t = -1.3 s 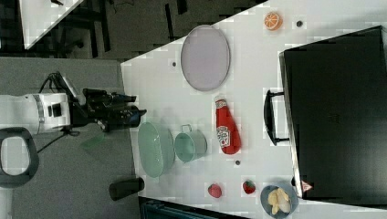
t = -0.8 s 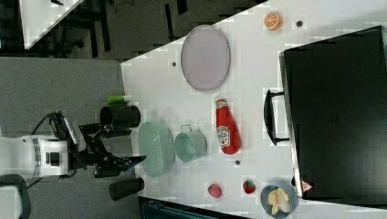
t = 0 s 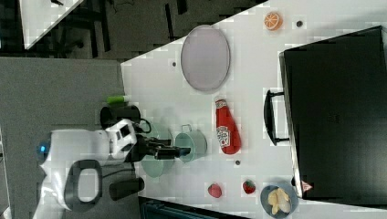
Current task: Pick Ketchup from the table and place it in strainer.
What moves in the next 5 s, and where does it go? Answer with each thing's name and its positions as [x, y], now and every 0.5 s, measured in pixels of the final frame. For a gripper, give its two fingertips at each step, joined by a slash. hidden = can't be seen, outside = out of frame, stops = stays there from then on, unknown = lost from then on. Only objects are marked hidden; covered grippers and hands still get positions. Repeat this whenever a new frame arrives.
red ketchup bottle: [227, 127] [227, 127] [227, 127] [228, 127] [226, 127] [215, 127] [191, 134] [163, 142] [134, 150] [133, 153] [145, 153]
black robot gripper: [172, 142]/[190, 151] [187, 137]/[207, 141] [203, 131]/[223, 131] [212, 129]/[231, 127] [215, 128]/[232, 126] [205, 125]/[219, 126] [182, 132]/[196, 133] [154, 141]/[167, 142] [126, 151]/[139, 151] [118, 148]/[131, 149] [118, 139]/[133, 142]

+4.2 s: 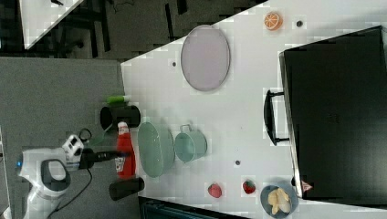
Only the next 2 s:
red ketchup bottle: [125, 153] [137, 153] [149, 153] [159, 152] [159, 152]
black robot gripper: [117, 154]/[130, 154] [118, 145]/[132, 147] [119, 136]/[134, 139] [120, 125]/[136, 131] [126, 104]/[138, 117]

